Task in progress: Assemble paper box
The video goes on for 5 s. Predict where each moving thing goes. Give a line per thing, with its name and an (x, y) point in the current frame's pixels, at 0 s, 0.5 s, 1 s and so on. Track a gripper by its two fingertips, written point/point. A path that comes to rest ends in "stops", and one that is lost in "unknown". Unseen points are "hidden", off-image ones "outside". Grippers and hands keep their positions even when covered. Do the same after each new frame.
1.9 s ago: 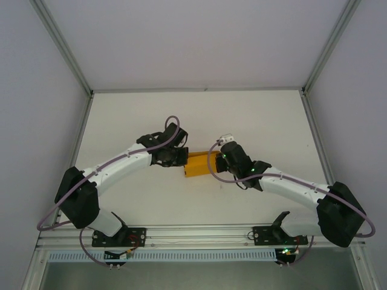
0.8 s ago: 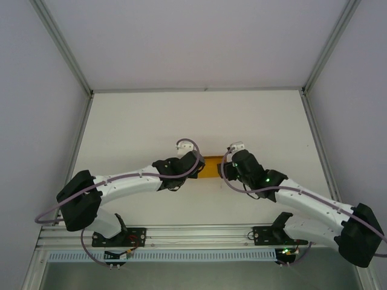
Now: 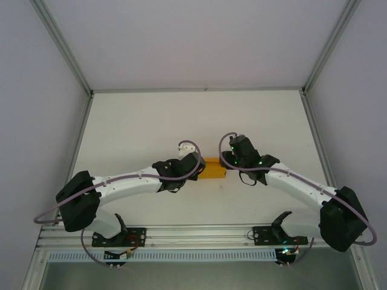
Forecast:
robot's left gripper: (181, 158)/(183, 158) (171, 160)/(186, 164) (171, 163)/(192, 172) (171, 160)/(193, 166) (172, 167)/(187, 169) (184, 165)/(185, 165) (183, 164)/(186, 164) (168, 156)/(188, 159) (160, 158)/(183, 161) (147, 162)/(170, 164) (140, 161)/(163, 162)
robot's right gripper: (224, 156)/(231, 156) (223, 157)/(229, 157) (221, 155)/(226, 155) (221, 156)/(225, 156) (221, 157)/(226, 157) (225, 156)/(226, 156) (225, 154)/(226, 154) (221, 156)/(233, 154) (215, 166)/(232, 154) (209, 175)/(209, 153) (212, 169)/(212, 158)

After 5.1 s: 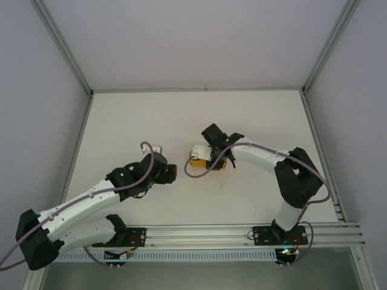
robot's left gripper: (138, 162)/(162, 163) (137, 162)/(161, 163) (138, 163)/(162, 163) (170, 165)/(191, 167) (190, 166)/(209, 169) (188, 164)/(207, 167) (186, 162)/(201, 161) (189, 157)/(196, 155) (190, 155)/(196, 153) (190, 154)/(195, 152) (177, 159)/(195, 154)
robot's right gripper: (211, 163)/(212, 154) (214, 153)/(217, 141) (206, 171)/(214, 150) (210, 142)/(223, 129) (210, 152)/(222, 144) (210, 155)/(219, 152) (211, 158)/(218, 158) (213, 156)/(218, 157) stops

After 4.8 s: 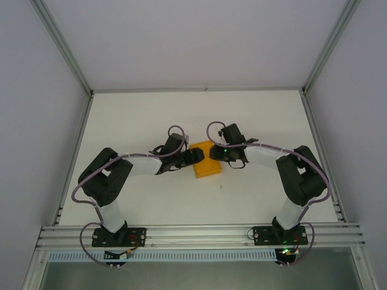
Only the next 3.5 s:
robot's left gripper: (184, 156)/(196, 152) (177, 163)/(196, 159) (189, 169)/(198, 167) (196, 165)/(196, 165) (192, 165)/(199, 164) (178, 160)/(197, 157) (124, 136)/(147, 129) (107, 155)/(128, 149)
robot's right gripper: (213, 155)/(217, 155) (213, 155)/(218, 156) (213, 155)/(218, 156) (215, 153)/(220, 154) (215, 153)/(222, 154) (215, 150)/(229, 151) (238, 129)/(259, 132) (259, 143)/(280, 147)

